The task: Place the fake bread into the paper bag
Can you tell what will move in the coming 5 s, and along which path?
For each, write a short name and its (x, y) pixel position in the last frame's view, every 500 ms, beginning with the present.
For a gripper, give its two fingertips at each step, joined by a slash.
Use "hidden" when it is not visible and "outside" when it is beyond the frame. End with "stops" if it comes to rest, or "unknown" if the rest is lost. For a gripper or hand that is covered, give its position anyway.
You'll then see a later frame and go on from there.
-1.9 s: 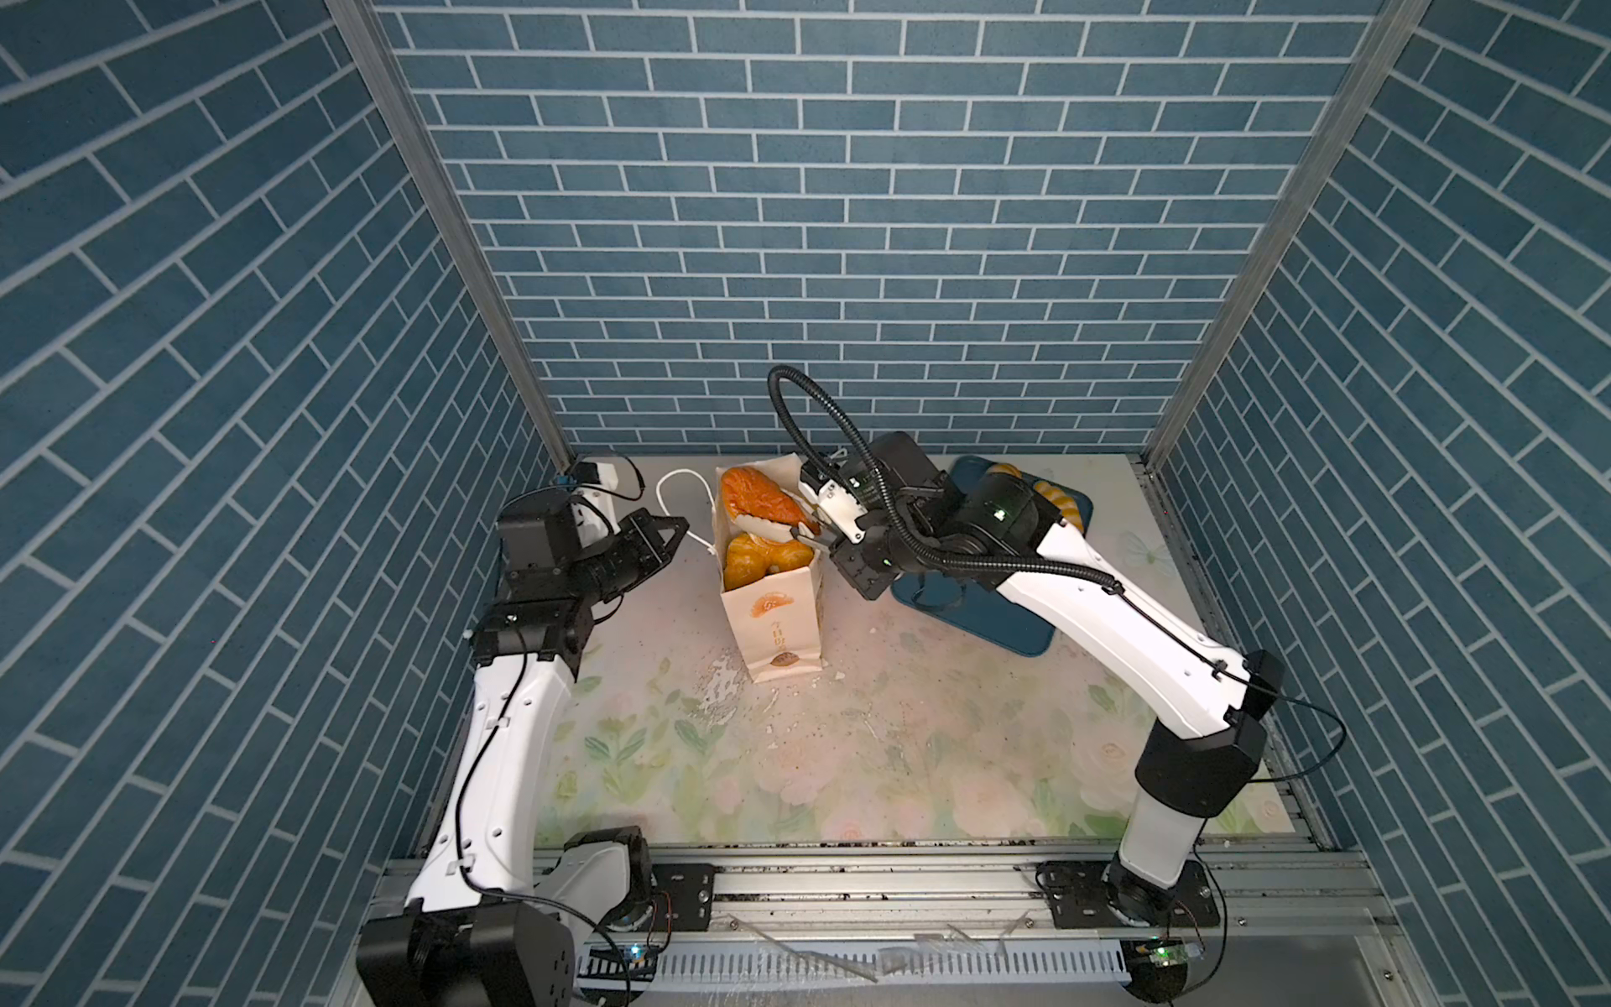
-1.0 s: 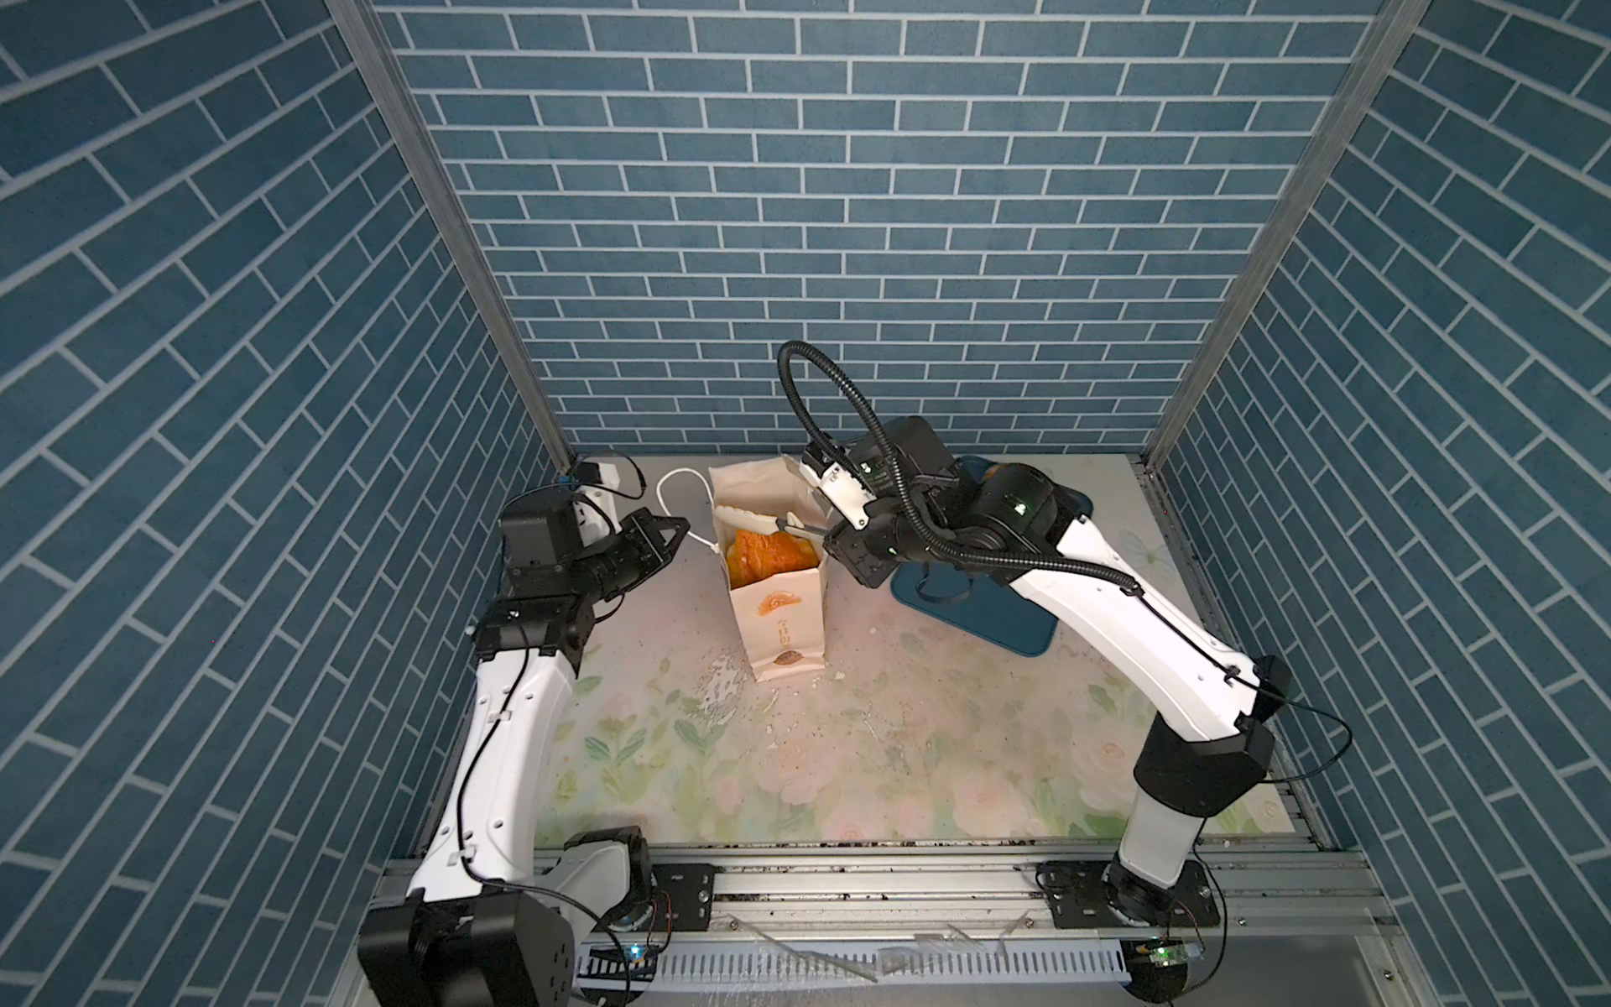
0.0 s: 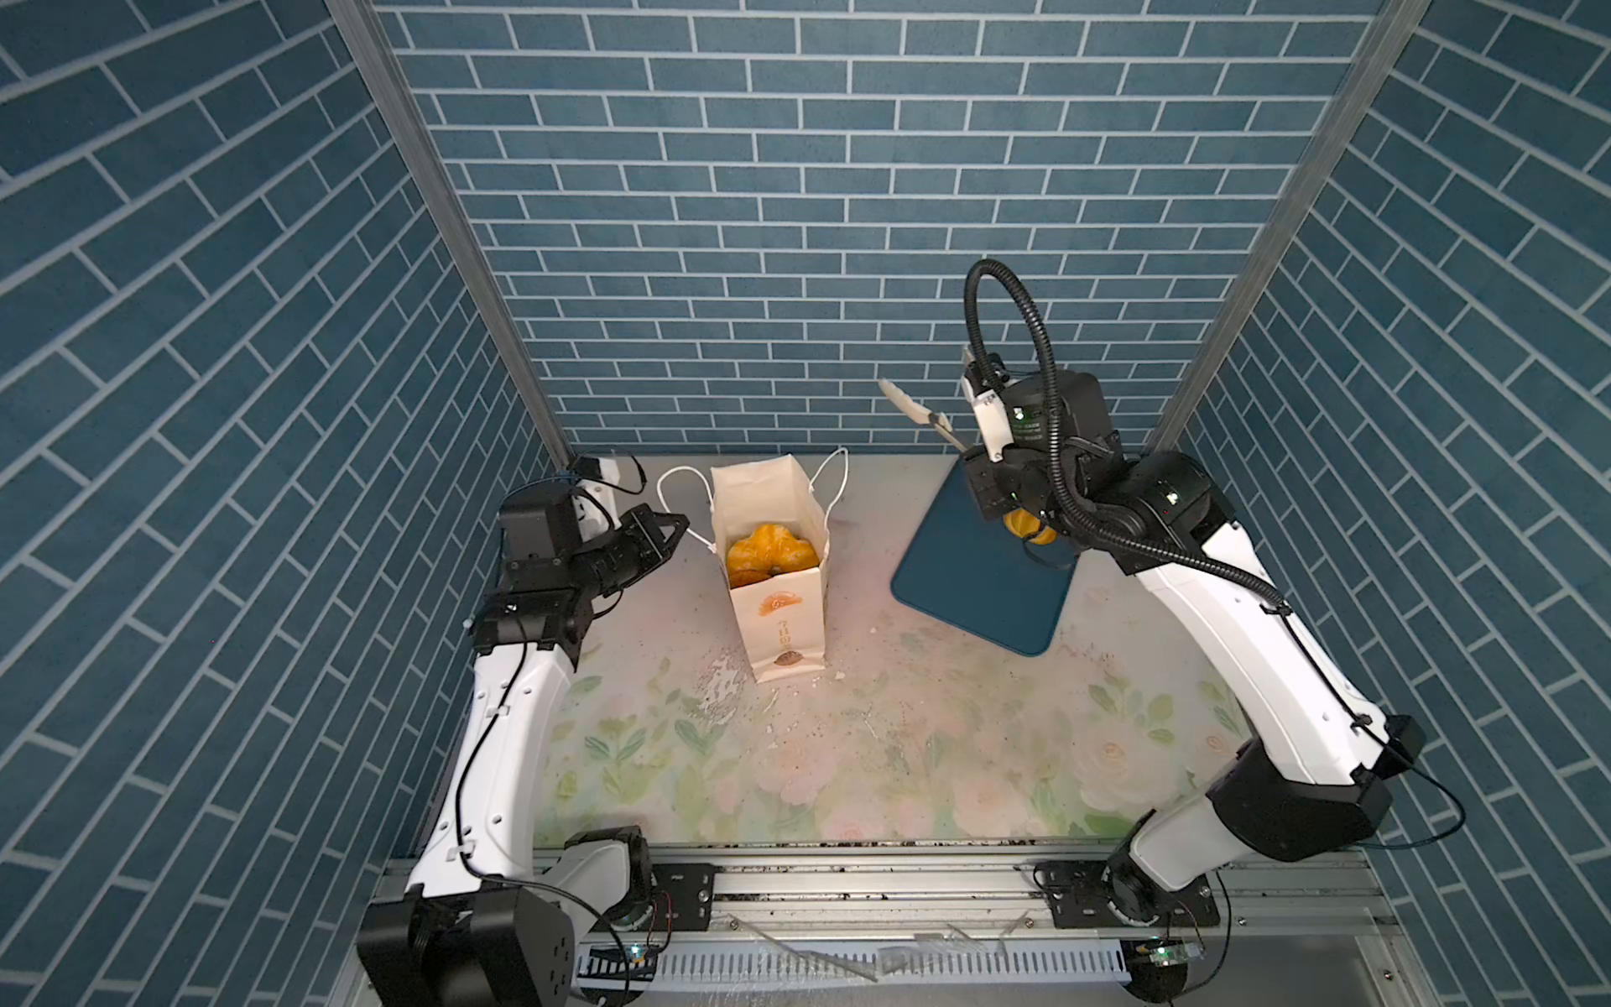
round striped bun: (1027, 521) (1027, 521) (1026, 519) (1025, 516) (1019, 514) (1004, 520) (1002, 526) (1000, 524) (997, 525) (983, 518) (945, 482)
white-tipped metal tongs: (951, 423) (1035, 501) (1037, 513) (1039, 525) (1032, 526) (1015, 537) (1017, 531) (1015, 533) (1013, 537) (1004, 536) (975, 509)
robot's right gripper: (967, 457)/(1003, 440) (1044, 528)/(1078, 523) (1043, 549)/(1075, 546) (1041, 553)/(1071, 551) (1031, 552)/(1057, 550) (1018, 562)/(1044, 559) (1017, 549)/(1046, 546) (1013, 553)/(1038, 550) (1018, 556)/(1039, 554) (1009, 559)/(1032, 555) (985, 521)/(1009, 515)

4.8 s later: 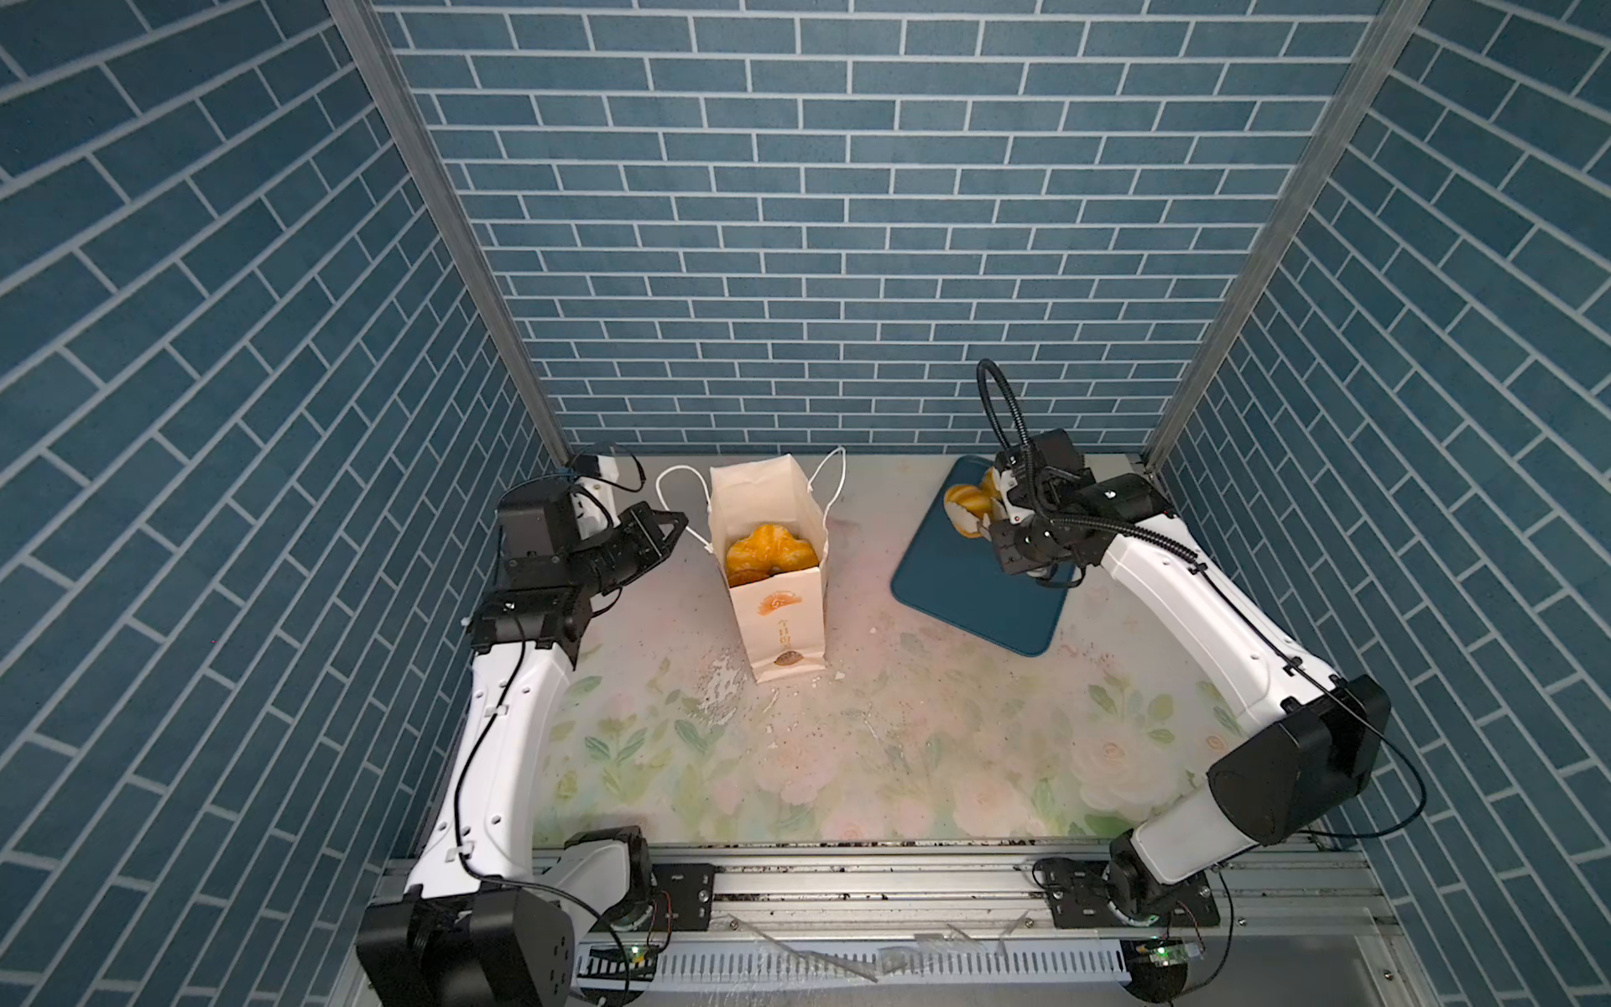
round striped bun: (967, 506) (913, 446) (855, 394) (783, 448) (766, 498) (769, 531) (765, 551) stops
white-tipped metal tongs: (992, 529) (950, 480) (903, 438) (832, 481) (810, 517) (806, 519) (810, 493) (908, 479) (992, 472) (1019, 491) (1046, 511)
robot's right gripper: (999, 553)/(1022, 546) (968, 486)/(992, 477) (928, 474)/(949, 461) (847, 525)/(864, 507) (842, 541)/(859, 522) (838, 551)/(860, 524) (837, 525)/(860, 499) (938, 454)/(970, 435) (1013, 498)/(1045, 488) (1071, 523)/(1102, 521) (1071, 535)/(1100, 535)

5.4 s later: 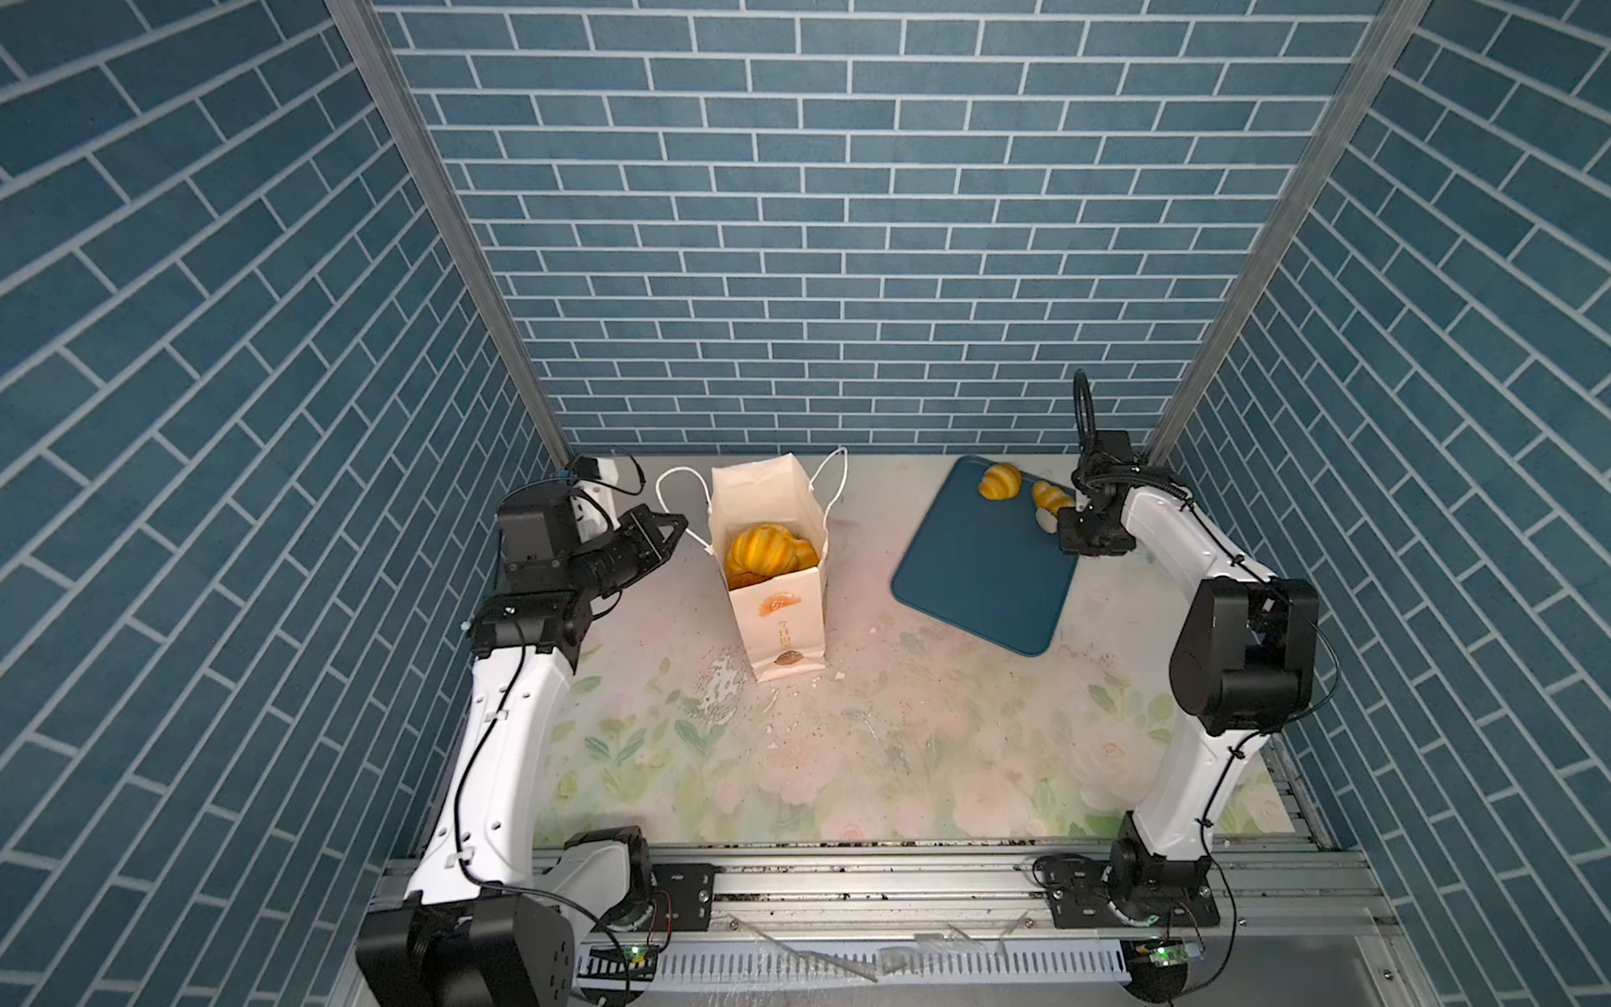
long yellow bread loaf: (1055, 503) (1055, 506) (1055, 506) (1054, 501) (1052, 505) (1047, 514) (1023, 495) (959, 460) (857, 441) (773, 434) (762, 478)
white-tipped metal tongs: (1067, 526) (1065, 539) (1060, 531) (1057, 517) (1056, 523) (1058, 536) (1044, 528) (989, 502) (896, 486) (818, 480) (807, 513)
robot's right gripper: (1067, 546)/(1093, 546) (1062, 564)/(1083, 564) (1063, 554)/(1091, 553) (1056, 536)/(1083, 534) (1058, 537)/(1079, 536) (1068, 564)/(1087, 563) (1055, 563)/(1075, 560) (1017, 500)/(1039, 494) (908, 467)/(929, 453) (849, 507)/(866, 489) (833, 545)/(848, 527)

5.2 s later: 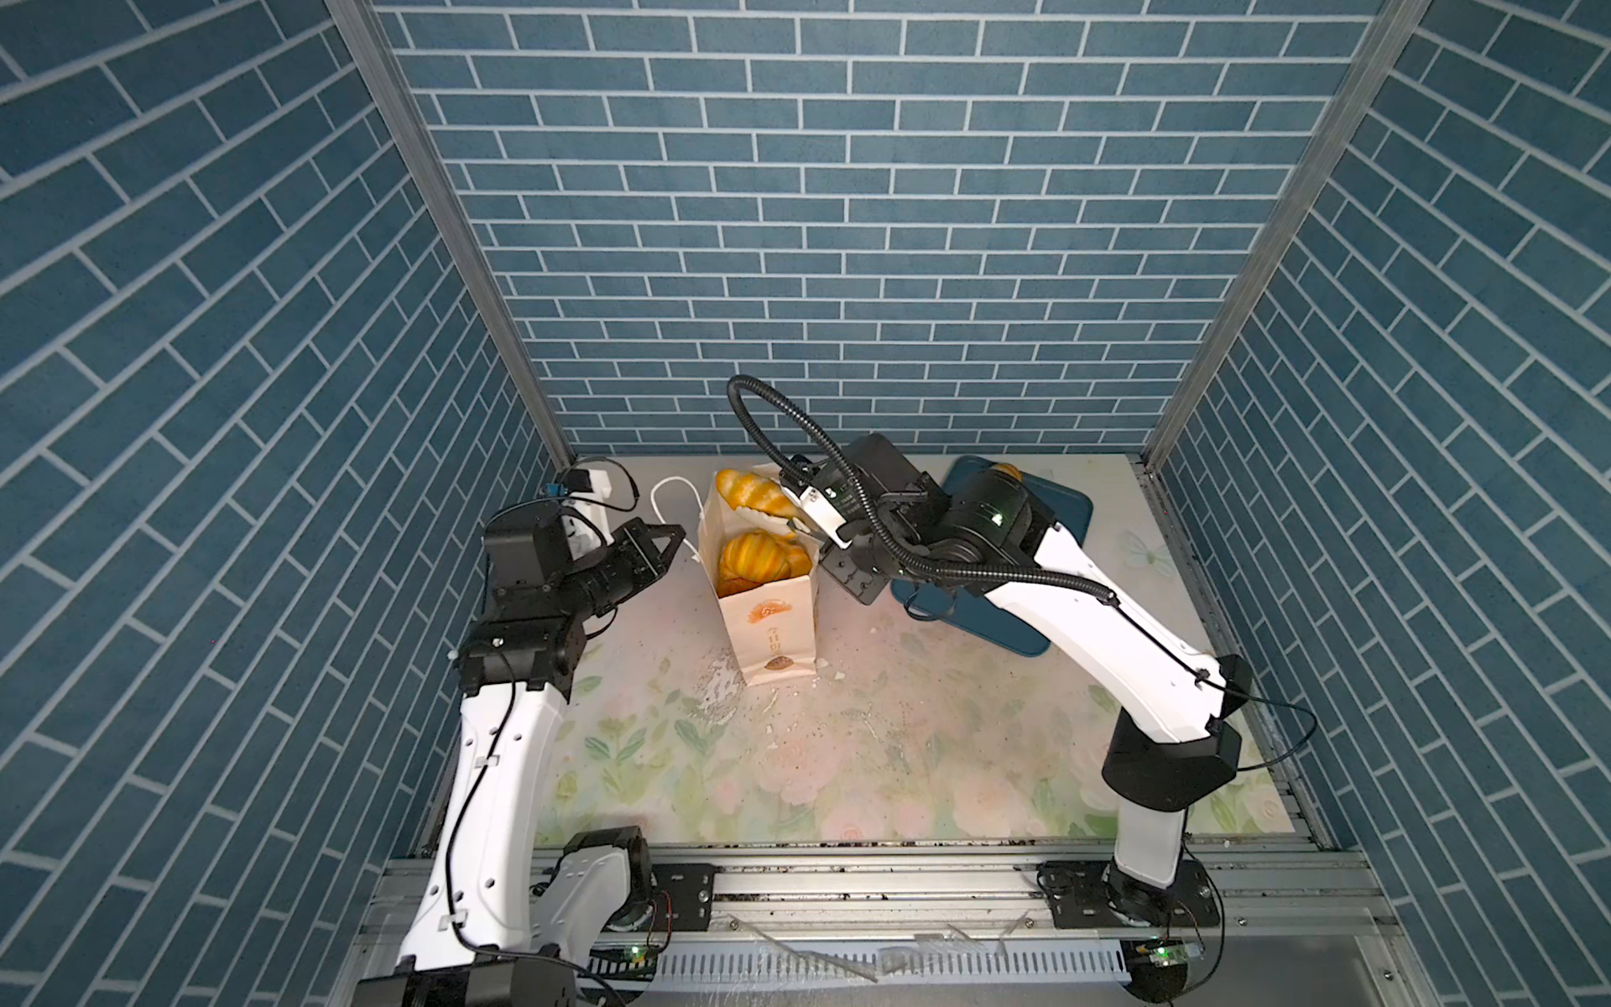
long yellow bread loaf: (758, 496) (784, 512) (790, 526) stops
small yellow croissant: (999, 481) (999, 481) (999, 481) hidden (999, 481) (999, 481) (997, 481) (992, 481) (995, 493) (982, 518) (969, 540)
white-tipped metal tongs: (803, 526) (803, 525) (835, 493) (948, 435) (1016, 483) (1011, 495) (1004, 491) (997, 493) (1002, 511) (995, 543) (985, 568)
robot's right gripper: (832, 553)/(848, 534) (829, 557)/(850, 531) (825, 514)/(850, 490) (967, 462)/(998, 449) (1036, 512)/(1066, 508) (1023, 529)/(1050, 527) (1009, 508)/(1035, 507) (998, 515)/(1022, 514) (999, 528)/(1018, 527) (997, 564)/(1015, 563) (986, 603)/(1011, 599)

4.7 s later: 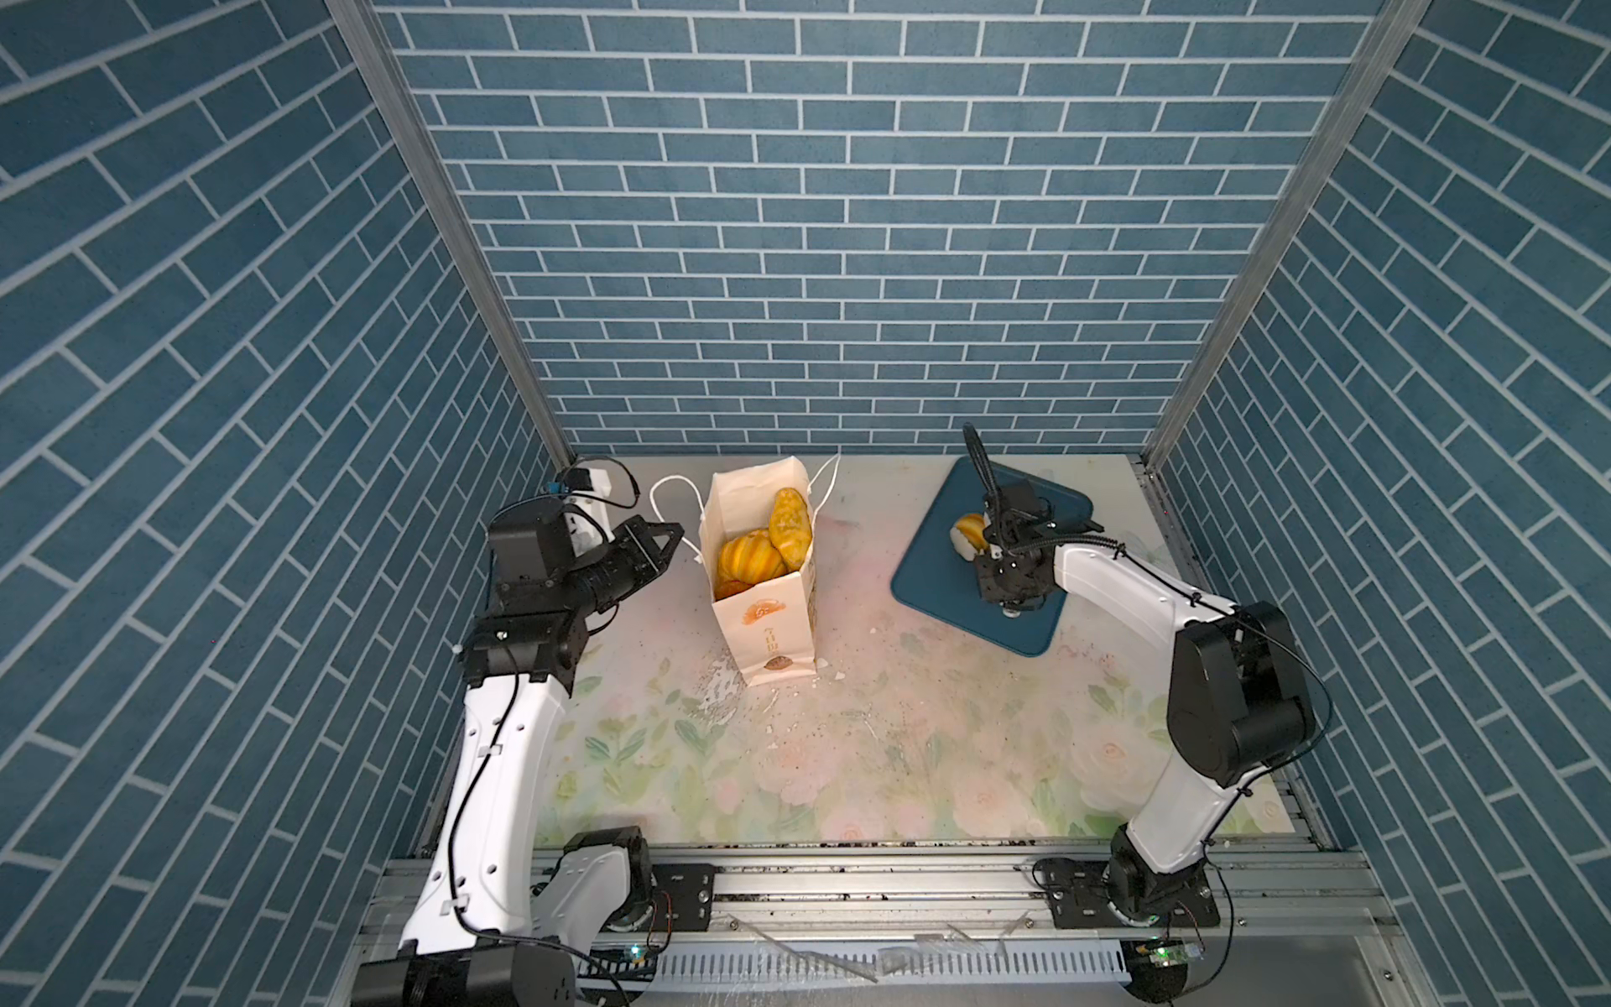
small yellow croissant: (972, 531) (967, 546) (969, 544) (969, 544) (974, 529) (979, 466) (918, 389) (793, 398) (746, 474) (748, 520) (749, 541)
white-tipped metal tongs: (989, 559) (982, 574) (977, 559) (982, 561) (992, 549) (1000, 494) (951, 429) (837, 438) (791, 504) (786, 538) (805, 503)
robot's right gripper: (988, 587)/(1006, 585) (986, 604)/(1014, 599) (978, 583)/(1005, 579) (983, 588)/(1003, 585) (992, 568)/(1010, 565) (1004, 514)/(1024, 512) (968, 446)/(988, 442) (848, 466)/(866, 452) (829, 527)/(844, 509) (818, 564)/(832, 539) (814, 555)/(833, 522)

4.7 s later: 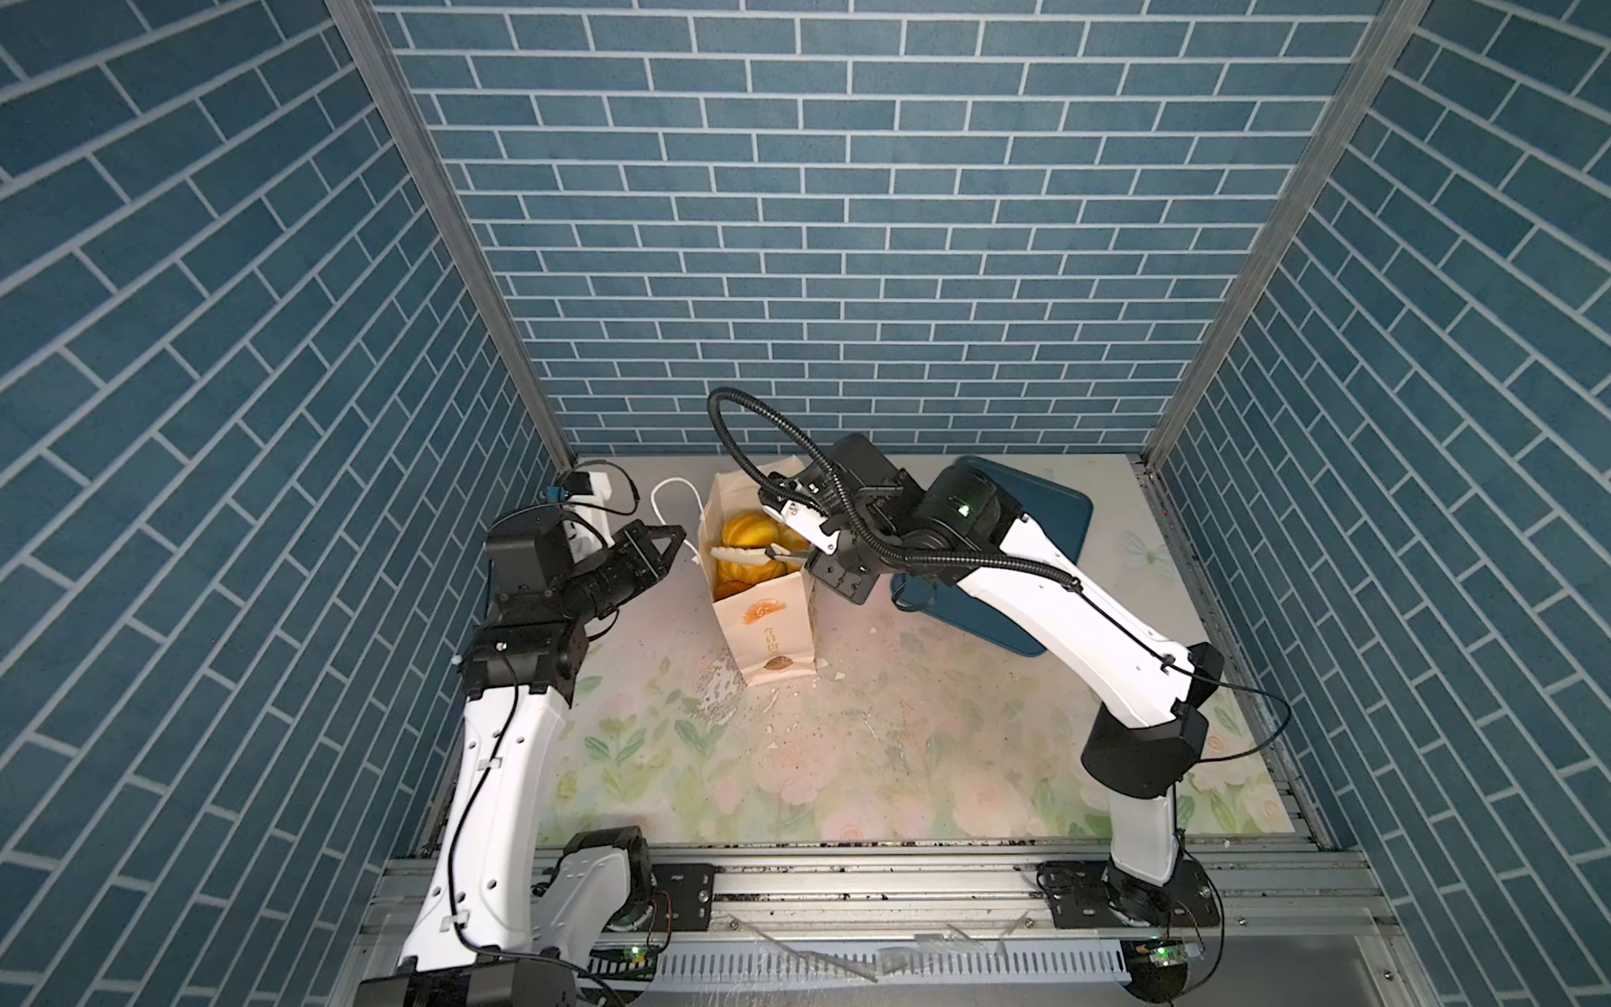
white-tipped metal tongs: (783, 546) (819, 475) (856, 403) (959, 428) (906, 484) (862, 537) (856, 572) (857, 587) stops
robot's left gripper: (681, 531)/(683, 530) (682, 531)/(683, 530) (665, 524)/(678, 518) (609, 498)/(651, 490) (546, 532)/(600, 514) (564, 560)/(610, 536) (574, 557)/(618, 534) (578, 558)/(621, 535) (578, 555)/(621, 532) (582, 581)/(624, 561) (572, 613)/(621, 596)
robot's right gripper: (817, 568)/(835, 537) (811, 537)/(832, 505) (889, 439)/(923, 413) (968, 461)/(1004, 450) (895, 521)/(923, 513) (859, 559)/(885, 554) (850, 599)/(878, 594) (846, 600)/(881, 595) (894, 517)/(935, 511) (1053, 541)/(1106, 545) (1082, 594)/(1144, 605)

